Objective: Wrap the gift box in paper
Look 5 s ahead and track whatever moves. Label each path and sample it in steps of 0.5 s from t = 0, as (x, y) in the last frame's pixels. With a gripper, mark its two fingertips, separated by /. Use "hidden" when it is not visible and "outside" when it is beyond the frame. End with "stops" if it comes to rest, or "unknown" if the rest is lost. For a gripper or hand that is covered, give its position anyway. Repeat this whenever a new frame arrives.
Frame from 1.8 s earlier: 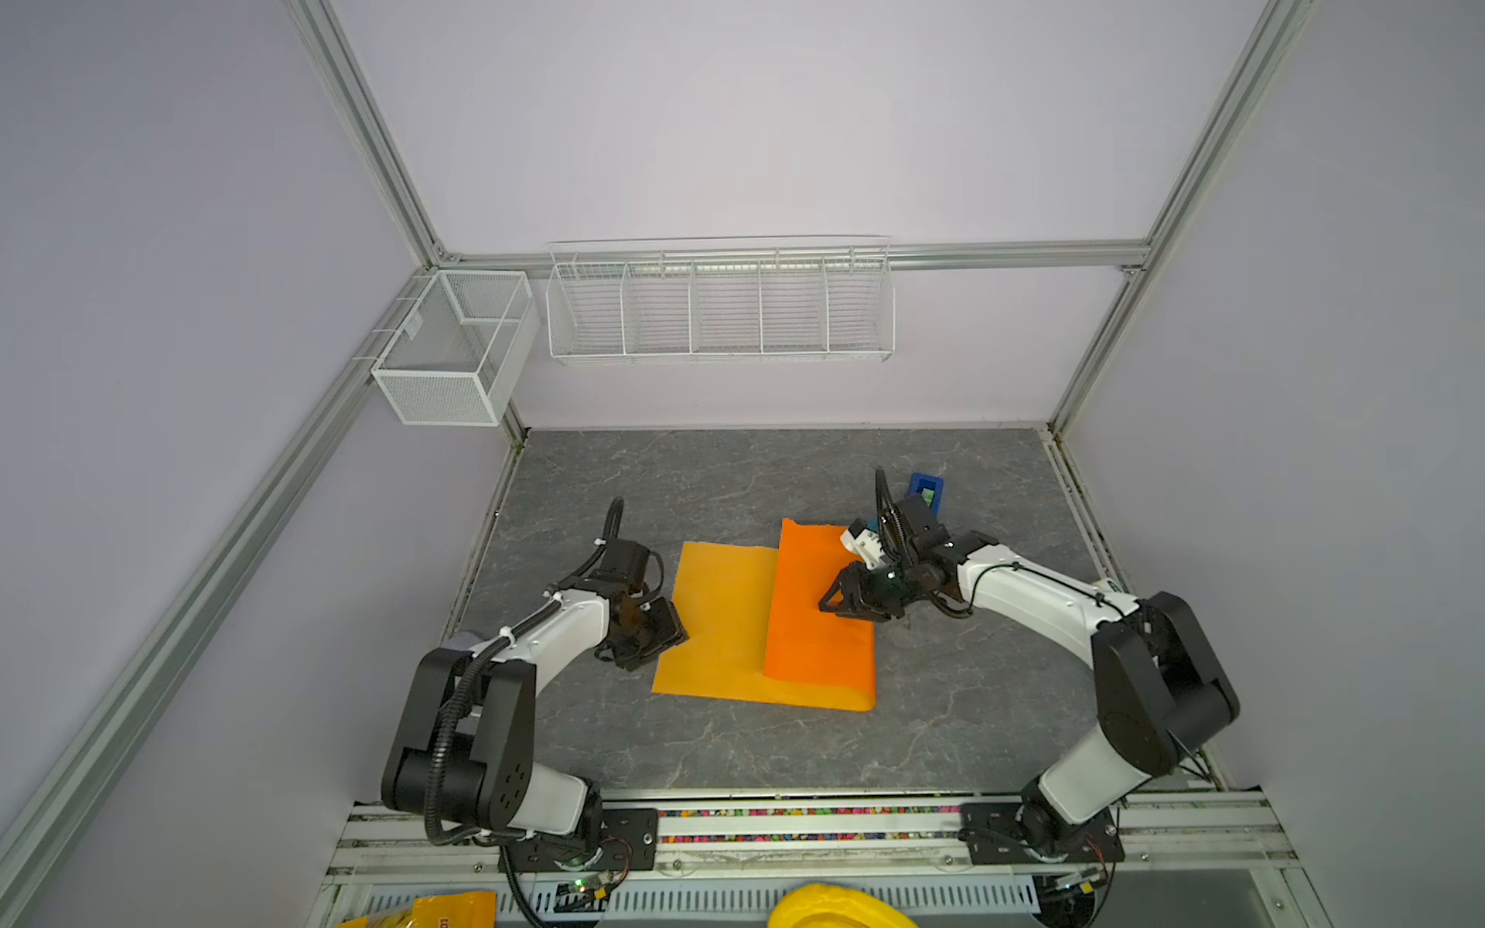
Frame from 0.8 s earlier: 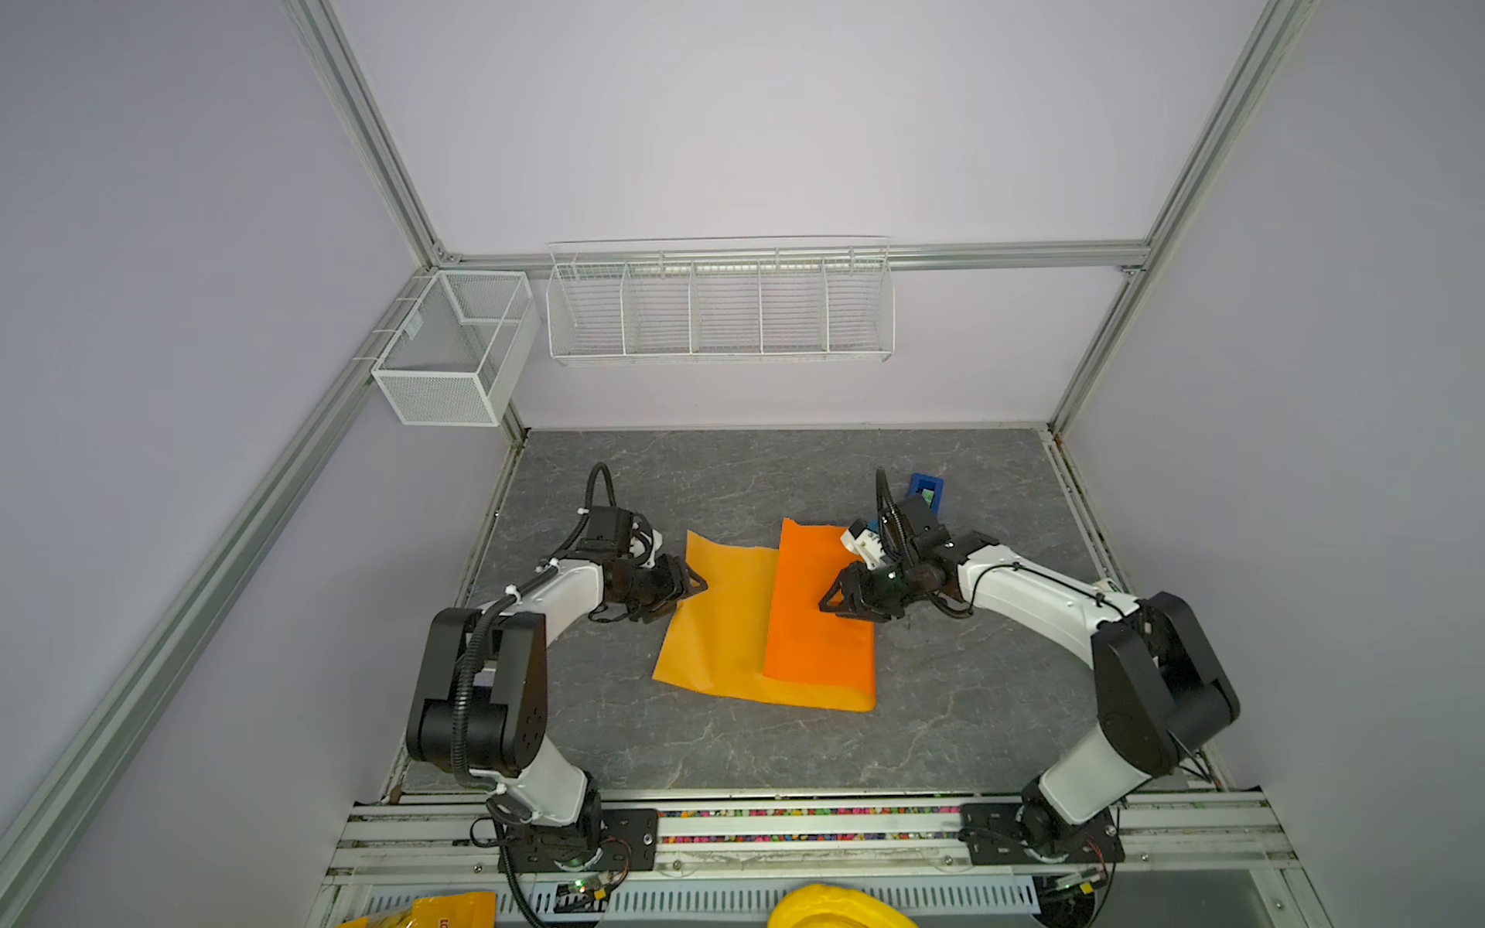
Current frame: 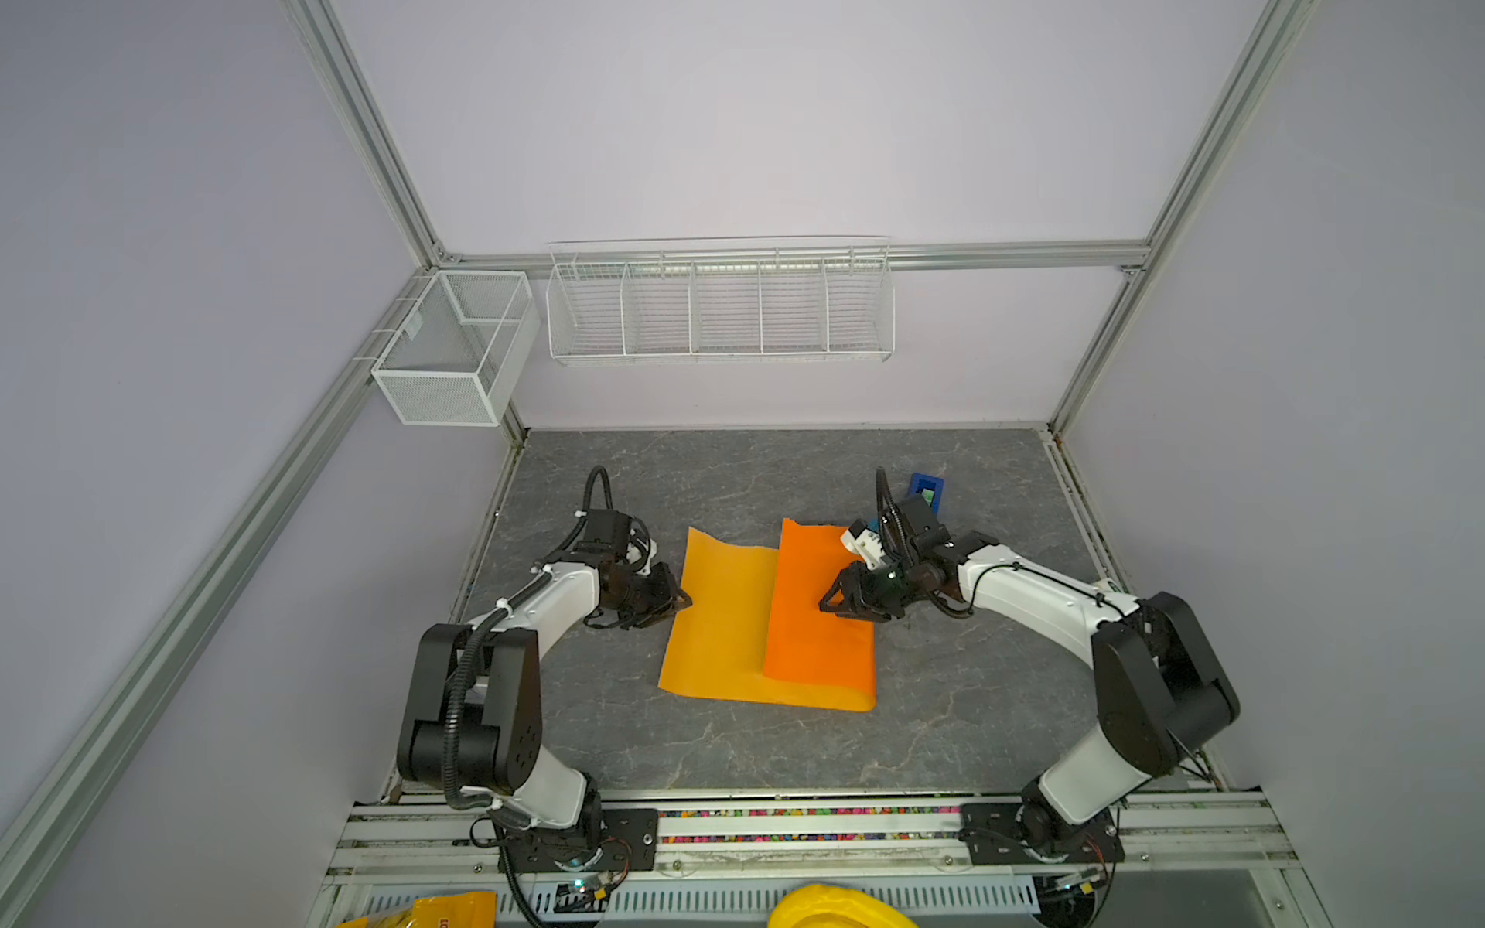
orange wrapping paper: (775, 619) (777, 622) (780, 619) (801, 617) (814, 617) stops
left gripper: (691, 606)/(687, 596) (698, 601)/(691, 594) (694, 606)/(691, 596) (736, 589)/(733, 580) (762, 580)/(760, 571) (789, 584)/(786, 575) (805, 601)/(801, 592) (812, 608)/(807, 599) (820, 606)/(816, 597) (833, 607)/(830, 597) (833, 615)/(829, 606)
right gripper: (819, 606)/(833, 615) (819, 606)/(833, 615) (819, 606)/(833, 615) (819, 608)/(833, 615) (814, 616)/(828, 623) (819, 617)/(832, 624) (829, 617)/(843, 624) (852, 610)/(866, 617) (853, 618)/(867, 625) (843, 619)/(857, 626) (835, 619)/(849, 624)

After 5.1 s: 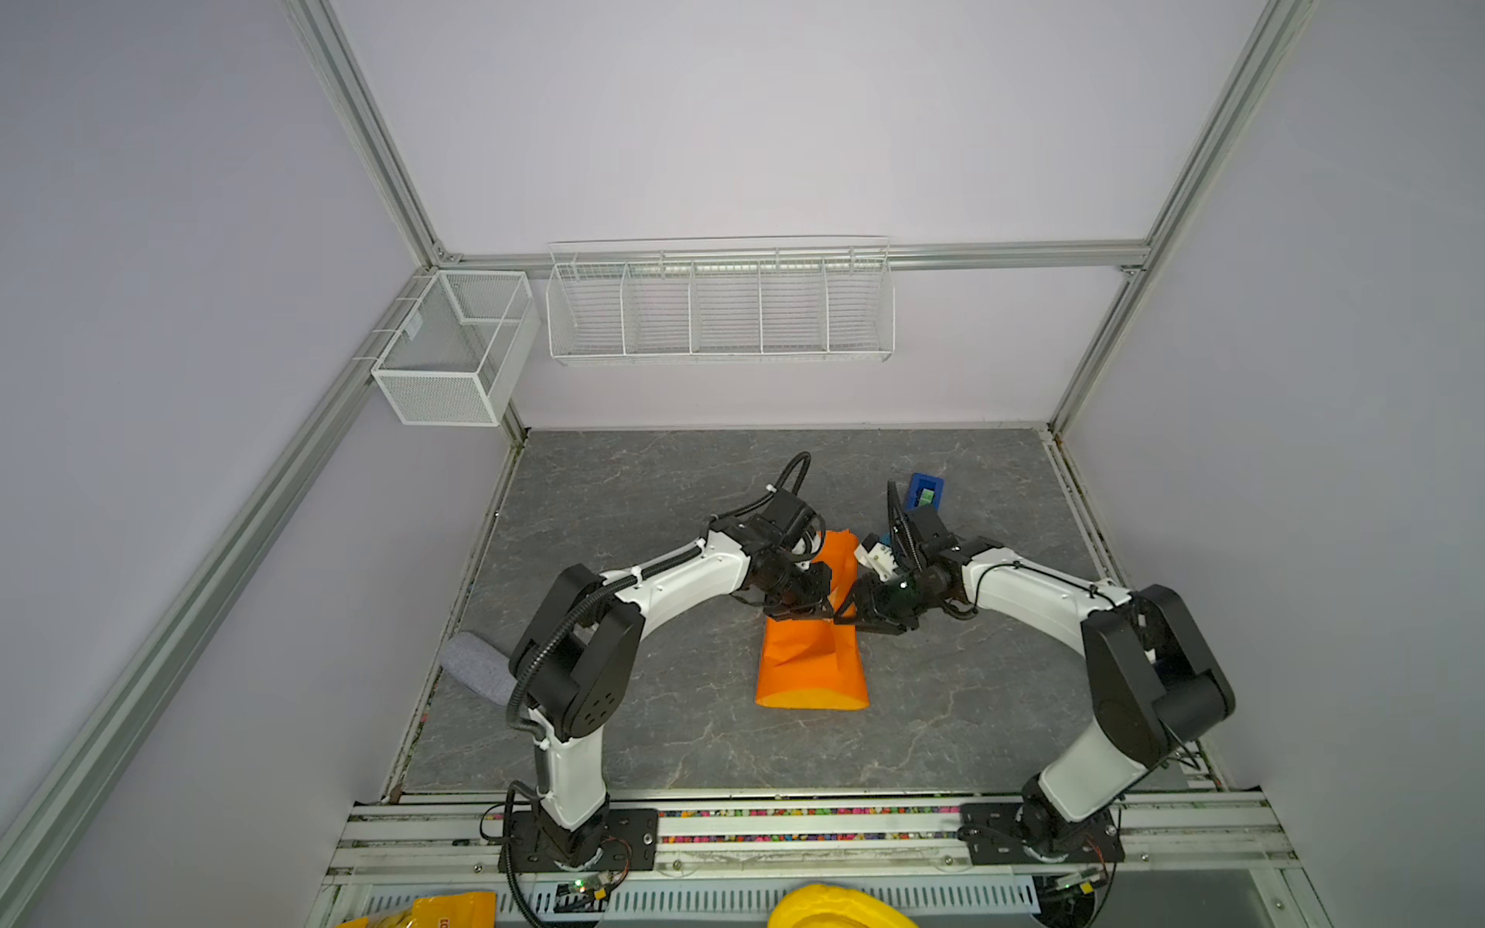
left gripper: (833, 617)/(828, 608) (833, 617)/(828, 608) (835, 612)/(831, 603) (847, 608)/(842, 599) (849, 603)/(842, 594) (843, 601)/(837, 593) (820, 606)/(816, 598) (805, 613)/(800, 603) (810, 610)/(805, 601) (810, 610)/(805, 601) (798, 606)/(794, 597)
right gripper: (833, 619)/(847, 624) (833, 619)/(847, 624) (833, 619)/(847, 624) (845, 612)/(851, 624) (849, 594)/(861, 603) (841, 591)/(853, 599) (840, 595)/(851, 601) (843, 604)/(855, 610) (846, 613)/(858, 620) (845, 615)/(856, 622) (834, 595)/(844, 602)

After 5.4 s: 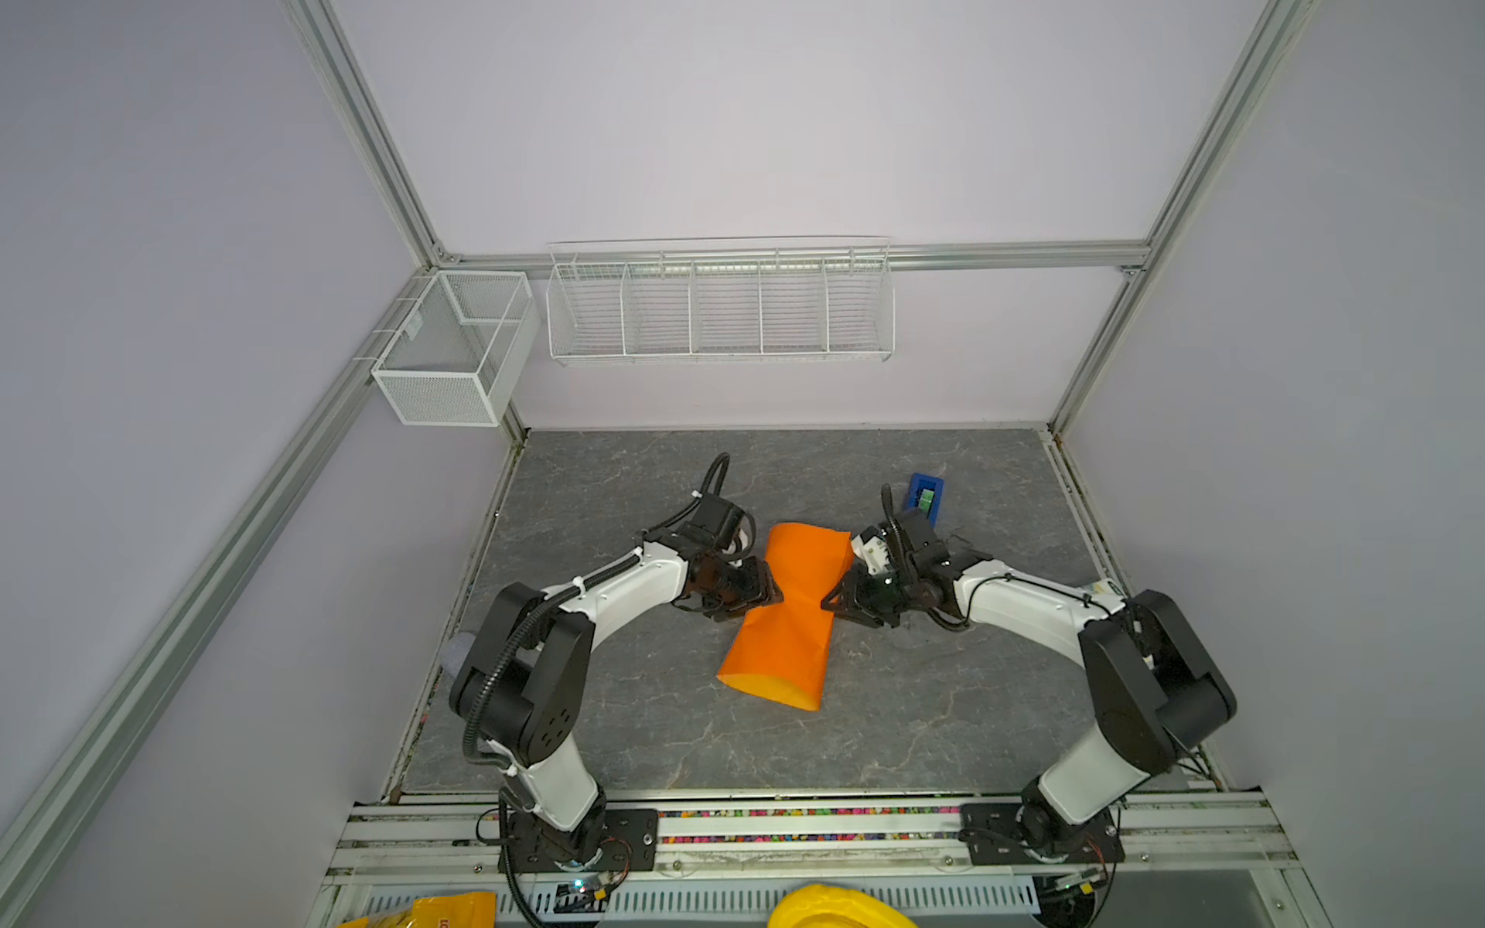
right gripper: (821, 603)/(831, 610) (813, 605)/(824, 612) (809, 606)/(821, 612) (806, 607)/(819, 614) (803, 610)/(817, 617) (805, 610)/(817, 617) (812, 604)/(824, 612) (924, 513)/(931, 531) (919, 505)/(926, 521) (914, 515)/(919, 524) (919, 517)/(921, 524)

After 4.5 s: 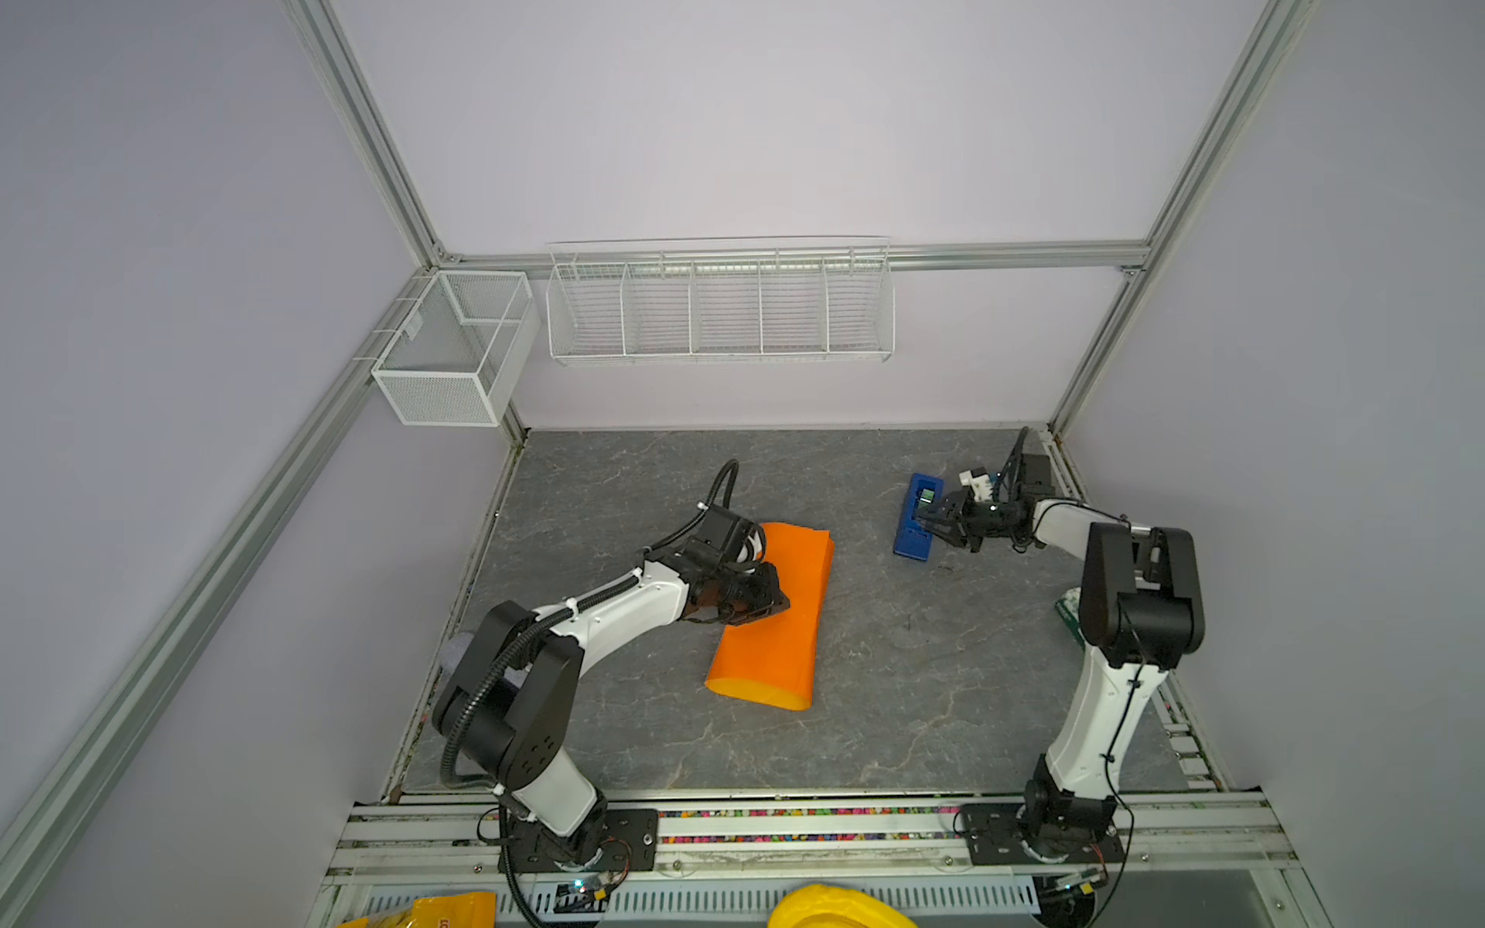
piece of clear tape: (919, 520) (919, 520) (917, 527) (907, 573) (919, 596) (845, 592) (805, 624) (814, 622) (807, 603) (803, 608) (812, 617)
right gripper: (914, 515)/(919, 524) (918, 517)/(921, 524) (919, 522)/(921, 527) (905, 566)/(907, 571) (919, 589)/(921, 594) (835, 575)/(840, 580) (801, 619)/(807, 624) (810, 617)/(817, 622) (803, 594)/(810, 599) (796, 601)/(805, 606) (805, 615)/(812, 622)

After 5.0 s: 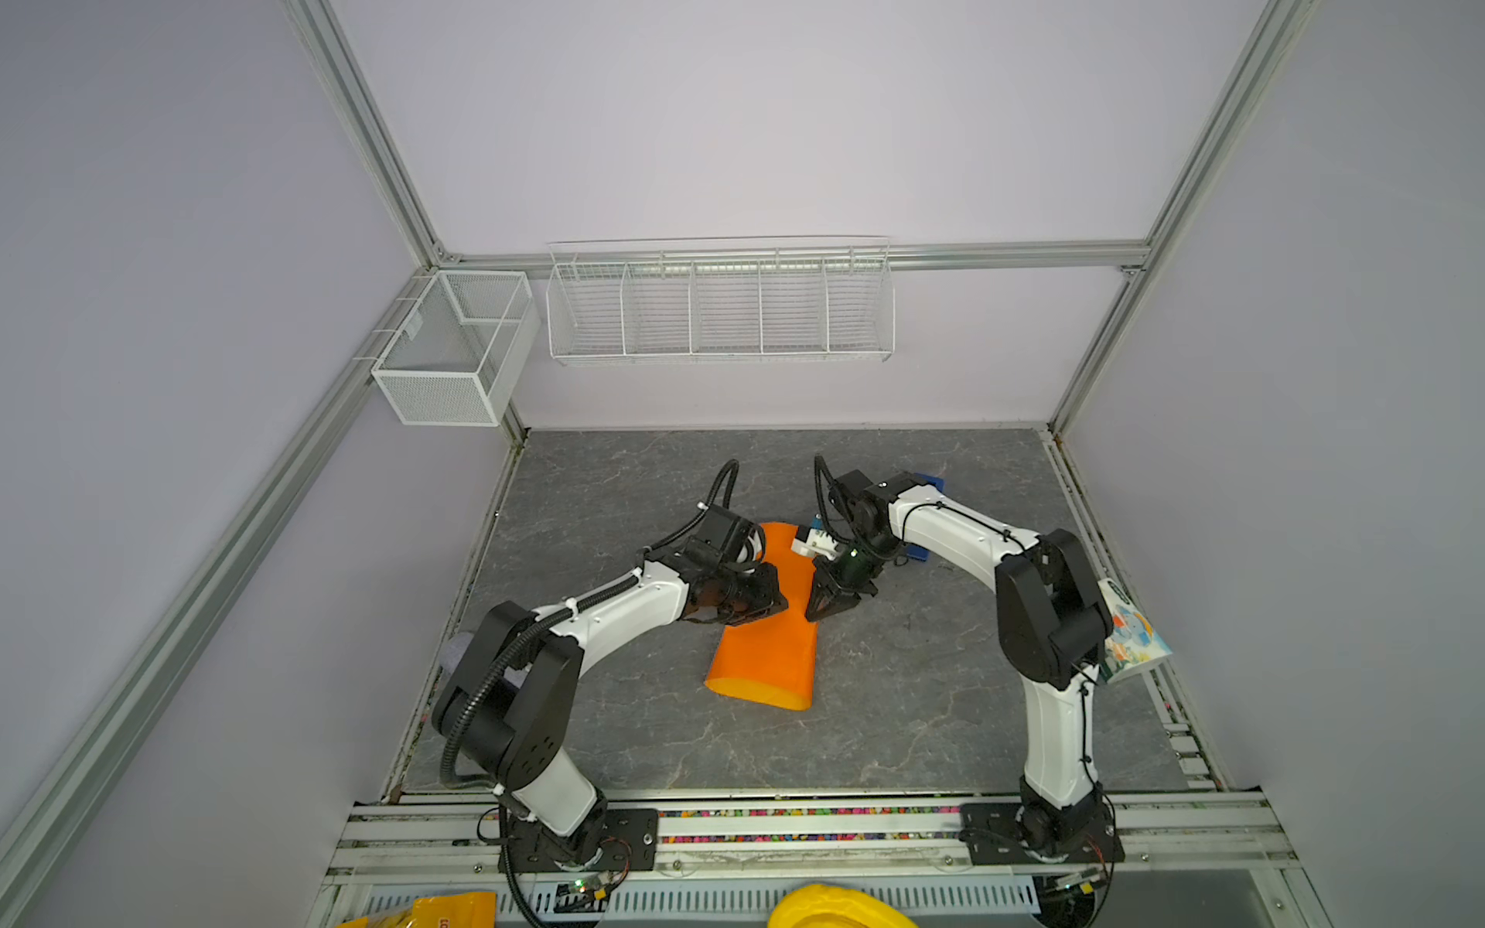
left gripper: (789, 608)/(784, 599) (787, 606)/(782, 596) (799, 593)/(794, 583) (801, 596)/(796, 587) (802, 596)/(798, 587) (803, 596)/(798, 587) (803, 596)/(798, 587) (803, 596)/(798, 587) (803, 596)/(798, 587) (790, 555)/(785, 546) (759, 574)/(754, 565)
right gripper: (805, 615)/(812, 622) (805, 615)/(812, 622) (805, 615)/(812, 622) (805, 617)/(814, 624) (817, 627)/(824, 634) (821, 632)/(828, 639) (822, 635)/(831, 642) (823, 638)/(832, 645) (820, 640)/(829, 647) (810, 611)/(825, 618) (808, 606)/(821, 613)

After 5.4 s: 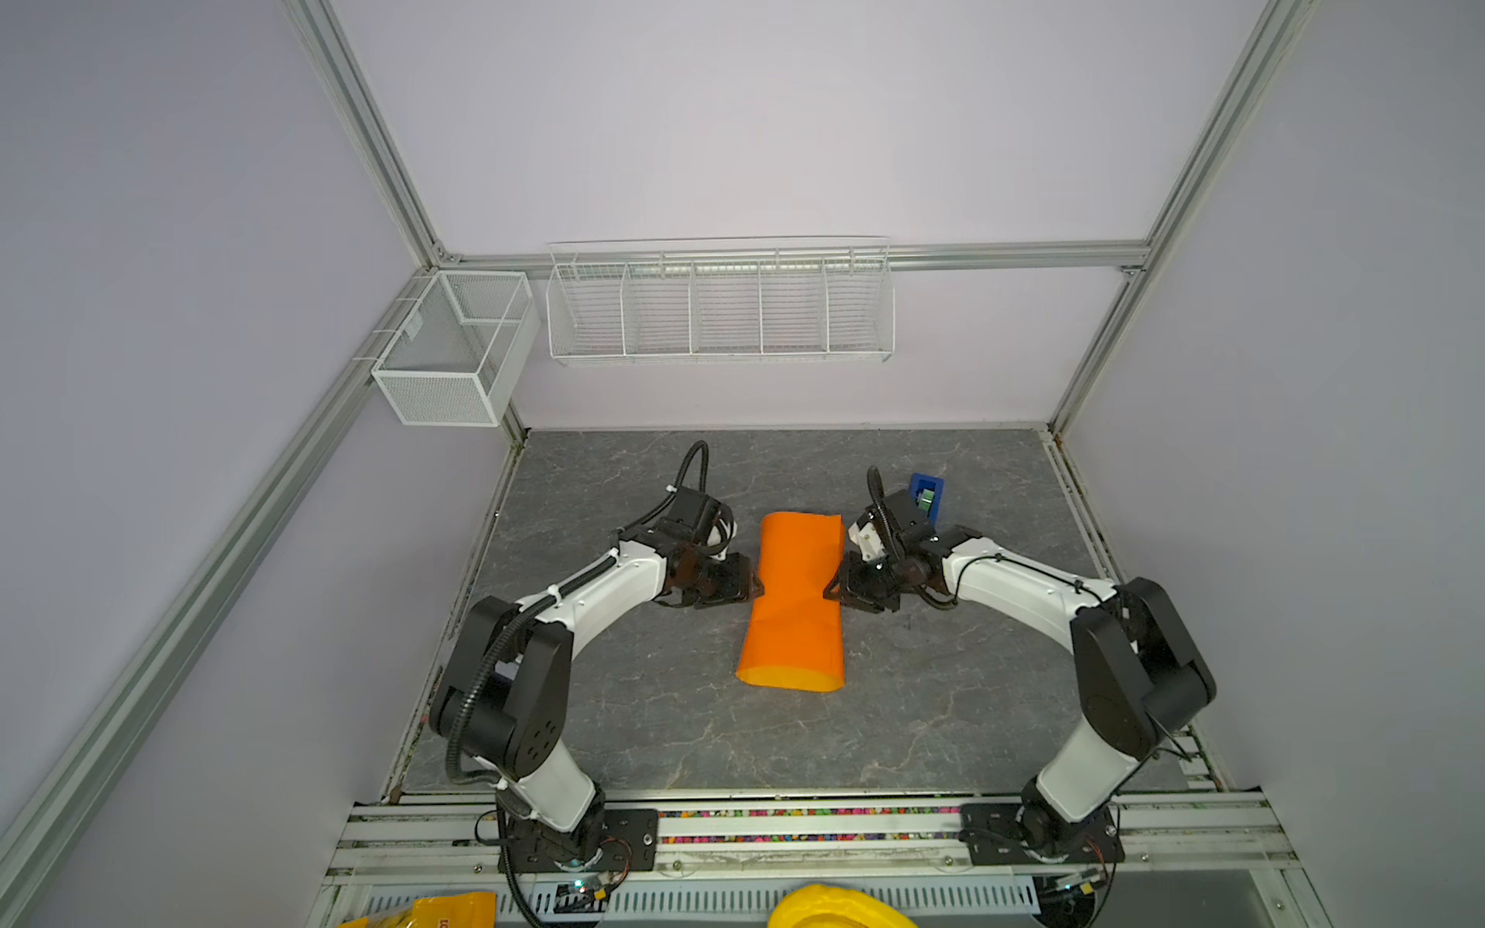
orange wrapping paper: (796, 603) (803, 575) (801, 566) stops
piece of clear tape: (833, 596) (840, 566) stops
left gripper: (763, 594)/(759, 585) (784, 564)/(780, 557) (780, 557)/(775, 548) (787, 586)/(782, 577) (789, 604)/(785, 594) (785, 605)/(781, 596) (773, 603)/(777, 585) (768, 617)/(773, 599) (766, 629)/(773, 608) (768, 629)/(773, 610) (770, 617)/(775, 601)
right gripper: (824, 594)/(835, 601) (828, 564)/(840, 571) (828, 559)/(840, 566) (815, 587)/(828, 594) (810, 604)/(824, 611) (818, 607)/(830, 614) (812, 603)/(828, 617) (821, 610)/(833, 626) stops

